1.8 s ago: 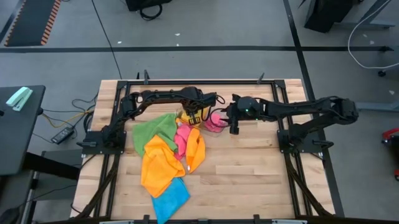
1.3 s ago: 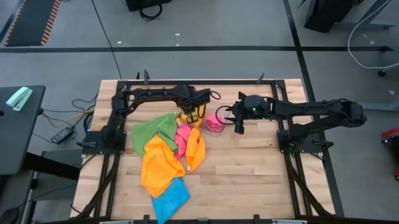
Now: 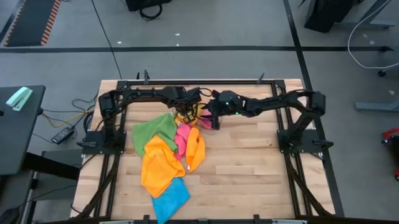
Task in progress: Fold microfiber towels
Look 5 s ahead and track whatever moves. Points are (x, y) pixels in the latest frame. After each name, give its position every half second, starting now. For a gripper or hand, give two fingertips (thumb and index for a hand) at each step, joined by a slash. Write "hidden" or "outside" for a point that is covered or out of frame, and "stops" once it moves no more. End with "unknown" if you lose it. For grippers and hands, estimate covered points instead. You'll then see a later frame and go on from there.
yellow microfiber towel: (191, 111) (191, 111) (192, 110) (193, 110) (196, 111) (199, 112) (199, 112) (202, 111) (201, 109) (199, 108) (197, 108)
robot's left gripper: (186, 109)/(186, 110) (185, 109)/(185, 109) (185, 101)/(186, 102) (192, 107)/(192, 108) (194, 110)/(195, 112) (202, 107)/(204, 112) (200, 102)/(204, 110) (193, 104)/(196, 111) (192, 107)/(194, 112) (188, 105)/(189, 109) (185, 106)/(187, 109)
robot's right gripper: (201, 116)/(201, 109) (198, 114)/(198, 107) (199, 113)/(200, 106) (200, 114)/(200, 107) (203, 114)/(203, 107) (212, 114)/(212, 107) (215, 116)/(214, 109) (211, 117)/(210, 110) (212, 116)/(210, 108) (211, 116)/(208, 108) (208, 113)/(206, 107)

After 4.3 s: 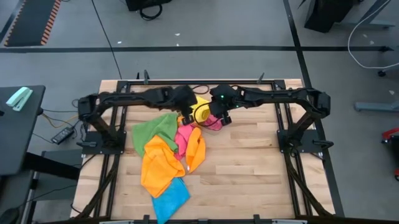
yellow microfiber towel: (201, 108) (197, 108) (197, 108) (197, 108) (195, 107) (195, 107) (195, 108) (194, 107) (195, 106) (198, 107) (214, 125)
robot's left gripper: (192, 105)/(193, 109) (185, 106)/(186, 108) (185, 107)/(186, 109) (185, 106)/(186, 109) (184, 107)/(186, 110) (185, 107)/(186, 109) (186, 106)/(187, 109) (185, 107)/(186, 109) (183, 108)/(183, 110) (179, 106)/(179, 107) (189, 114)/(190, 117)
robot's right gripper: (211, 114)/(208, 106) (207, 116)/(204, 108) (212, 110)/(210, 104) (208, 114)/(205, 106) (209, 117)/(205, 108) (210, 113)/(206, 105) (208, 116)/(204, 108) (207, 114)/(202, 108) (204, 111)/(203, 109) (206, 102)/(206, 101) (220, 120)/(220, 119)

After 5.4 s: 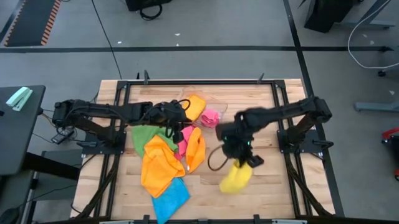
yellow microfiber towel: (237, 176) (238, 175) (238, 172) (236, 167) (236, 167) (236, 167) (234, 166) (228, 167) (226, 166) (228, 164) (232, 155)
robot's left gripper: (192, 122)/(193, 124) (192, 123)/(193, 126) (192, 125)/(193, 128) (194, 135)/(194, 137) (203, 148)/(203, 151) (205, 149)/(205, 154) stops
robot's right gripper: (240, 167)/(240, 167) (244, 174)/(243, 174) (239, 155)/(237, 149) (237, 148)/(235, 141) (247, 160)/(244, 153) (243, 165)/(240, 160) (230, 161)/(230, 161) (211, 166)/(208, 162) (224, 171)/(220, 164) (242, 170)/(238, 164) (247, 150)/(244, 145)

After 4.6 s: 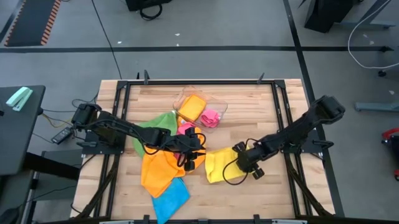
yellow microfiber towel: (228, 163) (232, 153) (235, 147) (236, 146) (238, 162) (244, 177) (246, 180) (246, 180) (246, 180) (246, 180) (246, 184)
robot's right gripper: (243, 167)/(239, 161) (247, 150)/(244, 144) (224, 165)/(223, 157) (218, 156)/(221, 147) (222, 172)/(222, 165) (245, 202)/(242, 195) (248, 198)/(247, 192) (243, 209)/(241, 201) (244, 209)/(242, 197) (245, 205)/(244, 200) (244, 210)/(243, 208)

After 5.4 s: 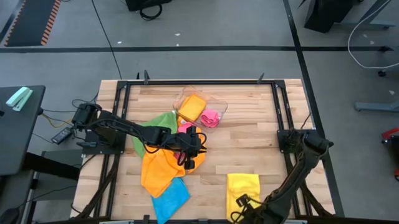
yellow microfiber towel: (243, 199) (243, 191) (243, 186) (244, 183) (244, 182) (244, 182) (244, 180) (238, 172) (232, 160) (226, 147) (219, 131)
robot's left gripper: (207, 149)/(207, 152) (207, 149)/(207, 152) (206, 149)/(206, 152) (206, 149)/(206, 152) (205, 150)/(205, 152) (203, 151)/(203, 153) (203, 152)/(203, 154) (209, 155)/(209, 160) (217, 145)/(219, 158) (216, 139)/(217, 151) (204, 123)/(205, 134)
robot's right gripper: (247, 223)/(245, 221) (247, 195)/(246, 194) (245, 178)/(244, 176) (243, 173)/(242, 172) (242, 173)/(239, 164) (241, 179)/(239, 170) (241, 175)/(240, 171) (237, 163)/(237, 163) (235, 157)/(235, 157) (234, 144)/(234, 144) (228, 127)/(228, 126)

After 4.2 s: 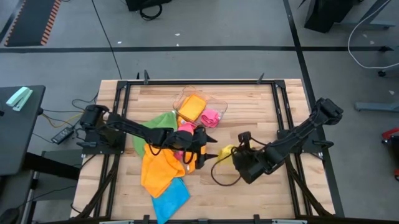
yellow microfiber towel: (231, 156) (224, 140) (217, 125) (209, 109) (206, 109) (202, 110) (198, 111) (193, 111) (191, 110) stops
human hand: outside outside outside outside outside (221, 223)/(224, 215) (207, 222)/(214, 206) (195, 221)/(208, 202) (188, 220)/(205, 200) (191, 220)/(209, 203) (211, 222)/(219, 216)
robot's left gripper: (217, 143)/(218, 156) (212, 132)/(212, 144) (199, 124)/(199, 133) (187, 122)/(188, 131) (176, 111)/(178, 119) (170, 108)/(172, 115) stops
robot's right gripper: (235, 150)/(235, 150) (233, 139)/(232, 139) (223, 120)/(223, 120) (208, 108)/(207, 107) (197, 98)/(197, 98) (196, 102)/(196, 102) (195, 107)/(195, 106) (188, 103)/(188, 103) (186, 105)/(185, 105) (187, 105)/(182, 101) (187, 105)/(183, 98)

